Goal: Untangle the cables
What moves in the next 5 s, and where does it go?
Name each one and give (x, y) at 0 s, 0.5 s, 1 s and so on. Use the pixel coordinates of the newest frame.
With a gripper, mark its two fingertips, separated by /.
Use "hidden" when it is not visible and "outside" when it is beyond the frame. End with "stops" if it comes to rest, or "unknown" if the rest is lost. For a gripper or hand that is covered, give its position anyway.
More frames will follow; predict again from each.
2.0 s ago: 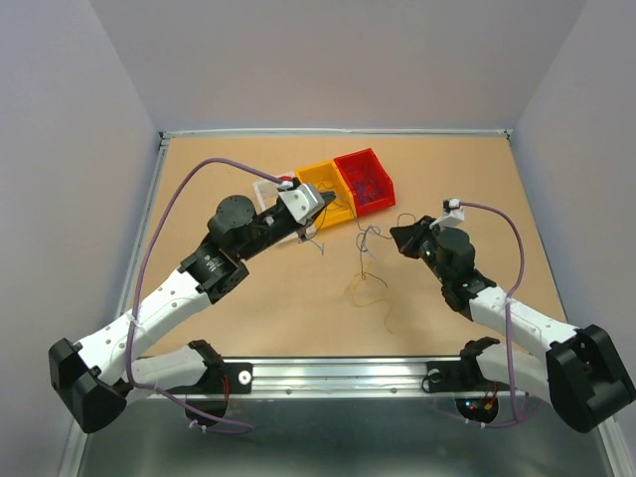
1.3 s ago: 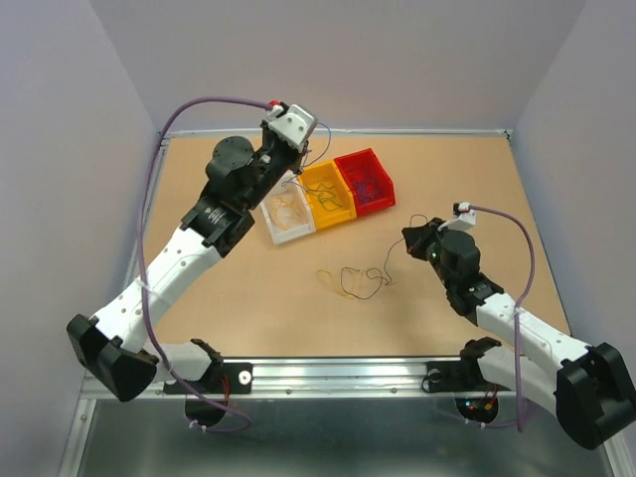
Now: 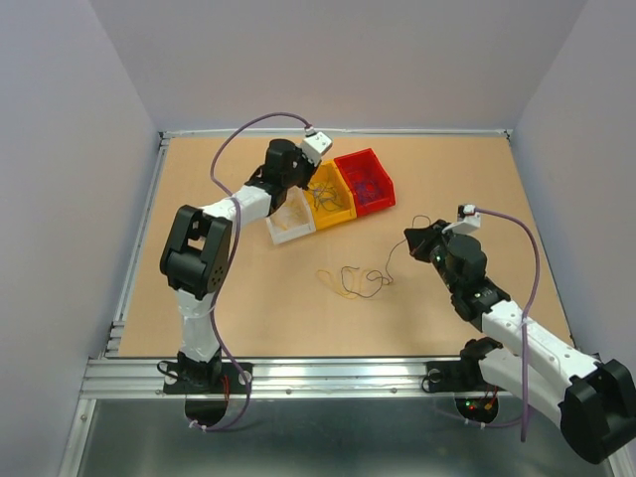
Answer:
dark purple cable: (382, 265) (378, 269) (374, 278) (373, 276) (372, 275) (372, 274) (372, 274) (374, 271) (377, 246) (377, 213) (378, 199)
yellow cable: (341, 283) (343, 283) (345, 283) (345, 283) (345, 283) (345, 283) (345, 283) (343, 282) (362, 281) (369, 273) (370, 271)
robot's left gripper: (315, 169)/(315, 169) (309, 175)/(319, 185) (312, 161)/(328, 180) (308, 182)/(325, 202) (308, 183)/(325, 203) (309, 184)/(326, 203) (310, 185)/(327, 205) (310, 187)/(326, 206) (312, 190)/(328, 211) (337, 222)/(344, 249) (349, 234)/(353, 262)
robot's right gripper: (406, 229)/(406, 229) (399, 238)/(399, 238) (374, 244)/(393, 245) (366, 277)/(389, 276) (374, 281)/(401, 282) (378, 274)/(405, 276) (382, 273)/(409, 274) (394, 271)/(394, 271) (388, 224)/(388, 224) (386, 182)/(386, 182) (386, 174)/(386, 174)

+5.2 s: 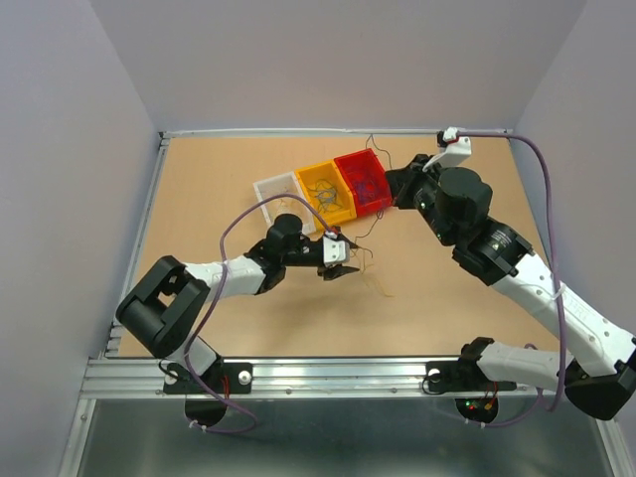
dark purple cable: (379, 197) (395, 178) (401, 171) (386, 170) (371, 179) (368, 194) (368, 196) (369, 194) (368, 193) (368, 190) (367, 188)
yellow cable: (370, 270) (375, 254) (368, 249) (356, 242) (339, 229) (330, 224) (324, 221) stops
robot's left gripper: (358, 247)/(359, 268) (363, 252)/(363, 252) (355, 247)/(355, 247) (348, 244)/(348, 244) (334, 229)/(334, 229) (324, 218)/(324, 218) stops
robot's right gripper: (388, 170)/(388, 170) (411, 161)/(411, 161) (415, 145)/(415, 145) (410, 133)/(410, 133) (385, 129)/(385, 129) (366, 163)/(366, 163) (376, 189)/(376, 189) (384, 180)/(384, 180) (375, 183)/(375, 183) (370, 164)/(370, 164) (366, 178)/(366, 178)

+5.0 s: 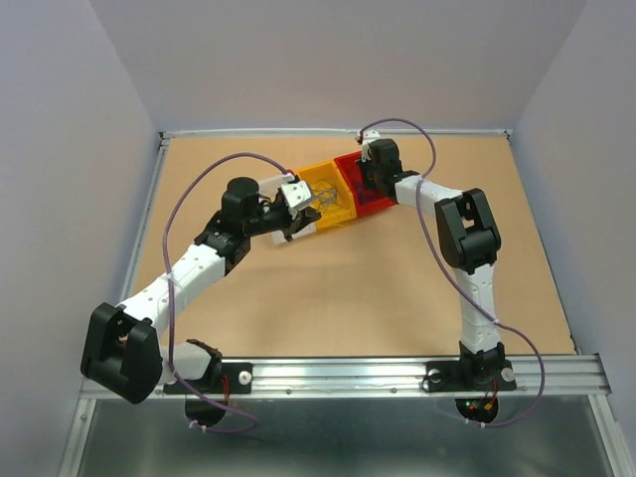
yellow cable: (323, 221) (306, 215) (286, 209) stops
robot's left gripper: (321, 215)/(321, 215) (322, 189)/(322, 189) (295, 183)/(295, 183) (277, 191)/(277, 191) (272, 191)/(272, 191) (283, 193)/(283, 193) (278, 183)/(278, 202) (268, 156)/(271, 189) (252, 149)/(269, 180) (242, 149)/(272, 171) (236, 169)/(270, 184)
robot's right gripper: (366, 178)/(366, 178) (362, 161)/(369, 159) (356, 154)/(376, 148) (358, 151)/(379, 145) (355, 166)/(376, 160) (363, 174)/(384, 169) (377, 177)/(399, 172) (375, 185)/(404, 180) (382, 176)/(411, 171) (385, 177)/(415, 172) (382, 182)/(411, 178)

